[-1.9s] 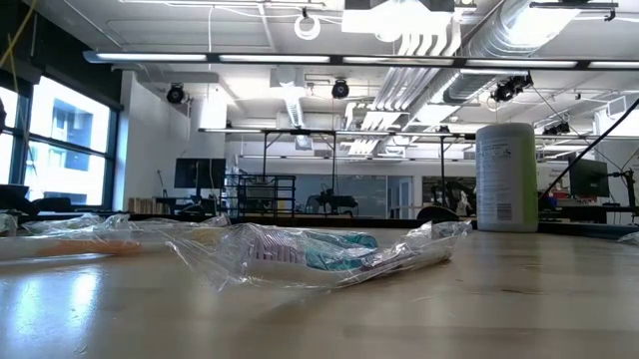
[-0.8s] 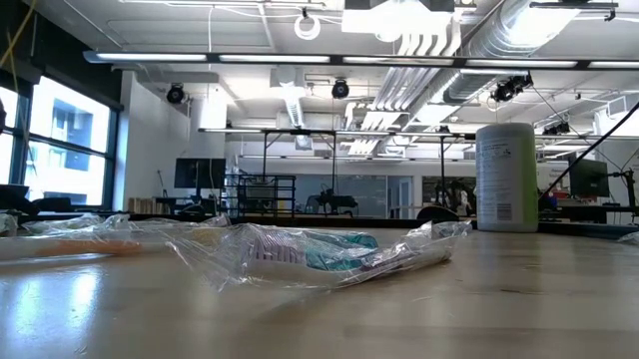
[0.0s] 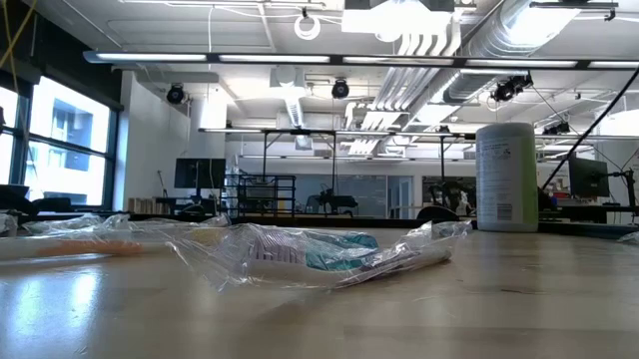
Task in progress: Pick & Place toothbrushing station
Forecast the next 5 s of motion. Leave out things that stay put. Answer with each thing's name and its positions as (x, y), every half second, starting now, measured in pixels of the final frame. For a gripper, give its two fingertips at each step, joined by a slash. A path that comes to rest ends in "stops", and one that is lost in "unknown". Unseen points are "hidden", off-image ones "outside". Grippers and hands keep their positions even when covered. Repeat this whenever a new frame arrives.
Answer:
robot's left gripper: outside outside outside (308, 5)/outside outside outside outside outside outside outside outside

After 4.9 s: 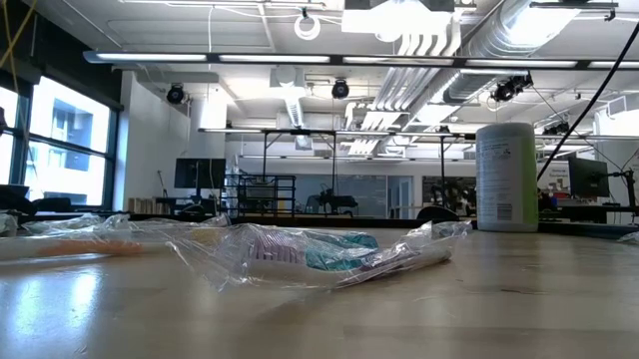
teal mouthwash bottle: hidden hidden hidden hidden hidden hidden hidden hidden (308, 39) (265, 96) (257, 128)
robot's left gripper: outside outside outside outside outside outside outside outside (296, 34)/(299, 30) (260, 90)/(267, 88) (242, 127)/(249, 126)

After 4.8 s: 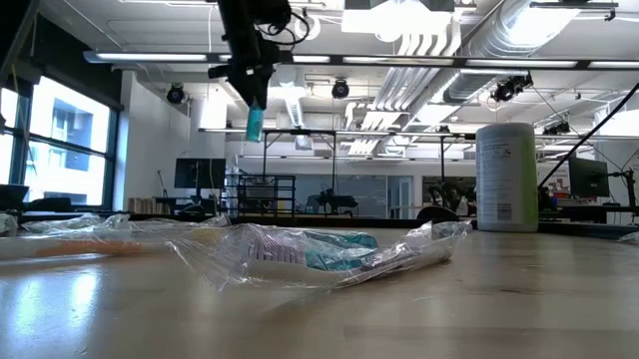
teal mouthwash bottle: (255, 121) (260, 139) (262, 152) (259, 159) (258, 165) (258, 166) (260, 164) (260, 165) (264, 163) (266, 160) (264, 158)
robot's left gripper: (254, 109)/(261, 108) (253, 135)/(260, 133) (259, 137)/(267, 135) (254, 140)/(262, 139) (254, 151)/(261, 151) (254, 151)/(262, 150) (257, 149)/(264, 149) (259, 152)/(265, 151) (268, 147)/(271, 146) (264, 145)/(267, 143) (265, 143)/(265, 140)
robot's right gripper: outside outside outside outside outside outside outside outside outside/(437, 1) outside/(435, 10) outside/(434, 15)

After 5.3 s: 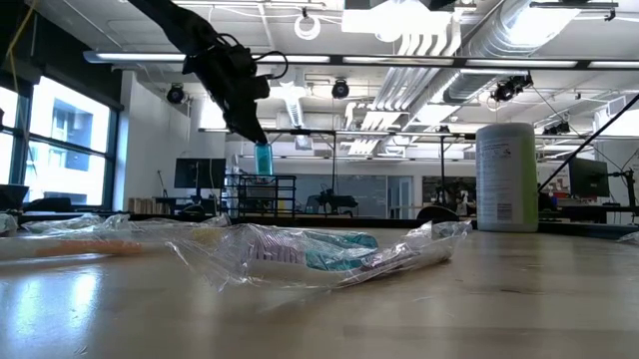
teal mouthwash bottle: (264, 158) (263, 159) (262, 165) (265, 164) (267, 173) (266, 186) (263, 198) (268, 198) stops
robot's left gripper: (264, 143)/(265, 141) (264, 143)/(264, 141) (263, 151)/(263, 149) (263, 150)/(264, 149) (270, 161)/(270, 159) (269, 173)/(269, 172) (267, 182)/(268, 181) (270, 181)/(271, 180) (271, 183)/(272, 182) (274, 177)/(276, 176) (270, 179)/(271, 177)

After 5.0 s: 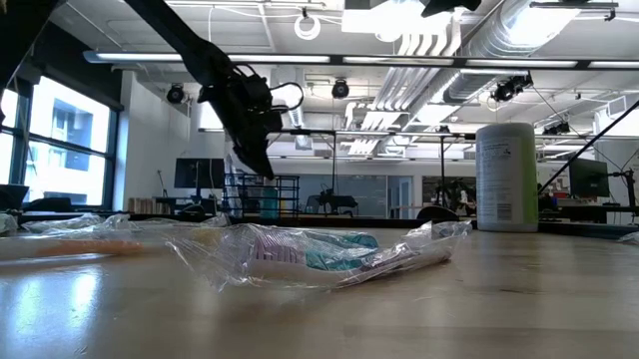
plastic-wrapped toothbrush: (446, 229) (446, 229) (446, 229) (446, 229) (446, 229) (446, 229) (446, 229) (446, 229) (467, 228) (457, 184) (456, 108)
robot's left gripper: (270, 179)/(271, 177) (270, 174)/(271, 172) (268, 132)/(271, 128) (262, 102)/(267, 94) (271, 59)/(276, 49) (271, 37)/(277, 27) (257, 41)/(261, 31) (259, 41)/(260, 31) (259, 41)/(260, 32) (261, 41)/(259, 33) (277, 43)/(277, 32)
robot's right gripper: outside/(421, 18) outside/(422, 19) (428, 10)/(435, 29) (467, 95)/(489, 105) (455, 169)/(485, 176) (455, 190)/(486, 198) (441, 209)/(473, 218) (452, 239)/(486, 245) (482, 246)/(486, 246) (479, 219)/(481, 219) (428, 93)/(428, 94)

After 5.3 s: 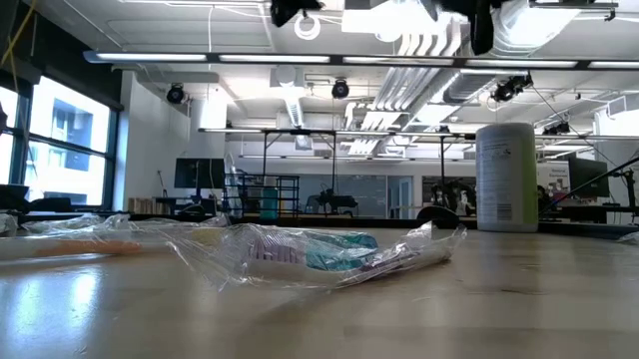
plastic-wrapped toothbrush: (461, 40) (454, 28) (446, 16) (442, 14) (441, 16) (397, 18) (342, 20) (300, 63) (286, 111) (290, 132) (291, 143)
robot's left gripper: (320, 6)/outside outside outside outside outside outside outside (301, 43)/(302, 42) (287, 95)/(288, 94) (292, 116)/(293, 116) (291, 134)/(292, 134)
robot's right gripper: outside outside outside outside outside outside outside outside/(441, 11) (437, 1)/(436, 21) (435, 13)/(436, 31) (431, 19)/(433, 35)

